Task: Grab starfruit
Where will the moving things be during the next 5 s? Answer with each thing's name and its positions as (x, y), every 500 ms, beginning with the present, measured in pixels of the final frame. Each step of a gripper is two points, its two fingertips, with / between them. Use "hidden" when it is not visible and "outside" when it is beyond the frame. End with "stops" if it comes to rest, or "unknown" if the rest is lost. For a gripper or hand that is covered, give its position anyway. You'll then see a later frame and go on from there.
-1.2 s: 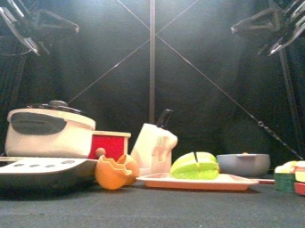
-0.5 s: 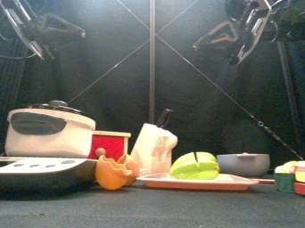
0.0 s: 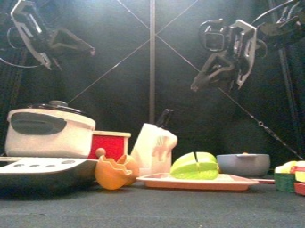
green starfruit: (195, 167) (195, 167) (193, 167) (190, 167) (190, 167) (190, 167) (191, 167) (189, 154) (190, 148) (193, 146) (195, 152)
left gripper: (93, 50)/(94, 52) (92, 51)/(93, 53) (91, 54)/(92, 55) (90, 56)/(91, 58) (89, 58)/(90, 60) (89, 59)/(90, 61) (89, 59)/(90, 61) (88, 60)/(89, 62) (83, 62)/(84, 63) (80, 62)/(81, 64) (80, 62)/(81, 64)
right gripper: (193, 88)/(193, 89) (197, 137)/(195, 134) (193, 154)/(193, 153) (188, 157)/(189, 156) (189, 158)/(188, 156) (191, 164)/(189, 161) (194, 170)/(190, 165) (189, 153)/(197, 151) (184, 145)/(203, 145) (181, 144)/(207, 145) (180, 151)/(210, 154)

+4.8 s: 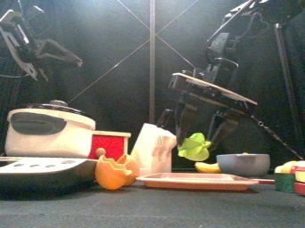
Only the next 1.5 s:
green starfruit: (194, 148) (195, 158) (195, 162) (194, 166)
right gripper: (180, 145)/(210, 149) (179, 159)/(210, 161) (178, 161)/(210, 163) (176, 163)/(210, 165)

